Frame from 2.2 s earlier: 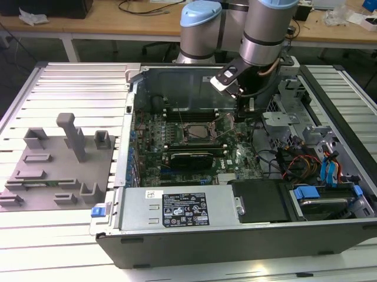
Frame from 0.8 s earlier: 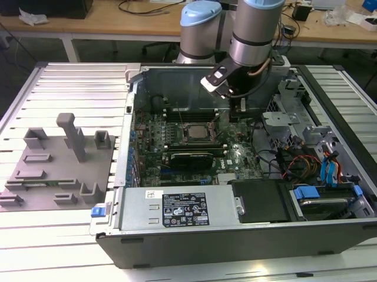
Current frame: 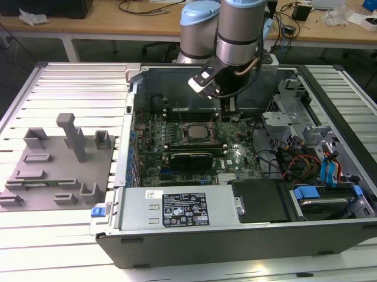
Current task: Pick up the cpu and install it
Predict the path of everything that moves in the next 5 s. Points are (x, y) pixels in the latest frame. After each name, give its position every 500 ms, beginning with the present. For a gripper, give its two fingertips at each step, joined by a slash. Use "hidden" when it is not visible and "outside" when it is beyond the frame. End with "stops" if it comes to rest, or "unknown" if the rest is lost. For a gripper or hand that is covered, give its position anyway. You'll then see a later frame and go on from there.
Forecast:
metal CPU socket load plate: (213, 123) (204, 128) (199, 132) stops
gripper: (225, 122)/(225, 121) (218, 122)/(218, 121) (215, 122)/(215, 122) (213, 122)/(213, 122) (211, 122)/(211, 122) (210, 123)/(210, 123) (204, 124)/(204, 124) stops

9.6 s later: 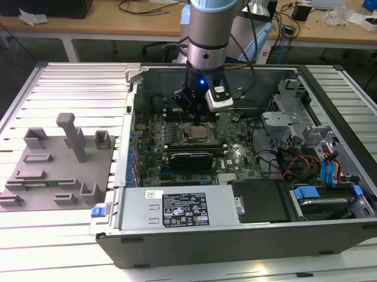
gripper: (197, 125)/(196, 125) (196, 125)/(196, 125) (194, 127)/(194, 126) (194, 128)/(194, 128) (192, 129)/(192, 129) (191, 130)/(191, 130) (190, 131)/(189, 131) (189, 132)/(189, 132) (188, 133)/(188, 133) stops

